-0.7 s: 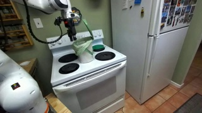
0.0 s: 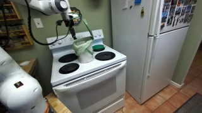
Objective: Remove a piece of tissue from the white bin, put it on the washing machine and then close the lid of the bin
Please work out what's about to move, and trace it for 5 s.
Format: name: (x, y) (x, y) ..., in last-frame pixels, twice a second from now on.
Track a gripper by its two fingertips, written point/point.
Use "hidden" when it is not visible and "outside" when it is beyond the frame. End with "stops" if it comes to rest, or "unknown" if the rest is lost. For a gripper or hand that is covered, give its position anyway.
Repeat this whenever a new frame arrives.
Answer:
white tissue: hidden hidden hidden hidden (76, 38) (67, 39) (65, 45) (66, 52) (67, 59) stops
gripper: (76, 40)/(74, 38) (80, 43)/(78, 39) (83, 45)/(82, 43) (82, 42)/(82, 42) (74, 33)/(74, 33) (64, 36)/(64, 36) (65, 43)/(65, 42) (65, 41)/(65, 38) (67, 38)/(67, 34) (70, 36)/(67, 32) (73, 33)/(69, 30)

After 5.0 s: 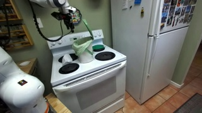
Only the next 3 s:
green bin lid: (89, 29) (89, 29) (89, 29) (89, 29) (88, 31) (85, 37) (83, 41)
gripper: (73, 33)/(69, 30) (77, 28)/(71, 27) (86, 21)/(78, 23) (87, 18)/(79, 21) (87, 21)/(79, 22) (81, 26)/(73, 25) (74, 29)/(68, 27)

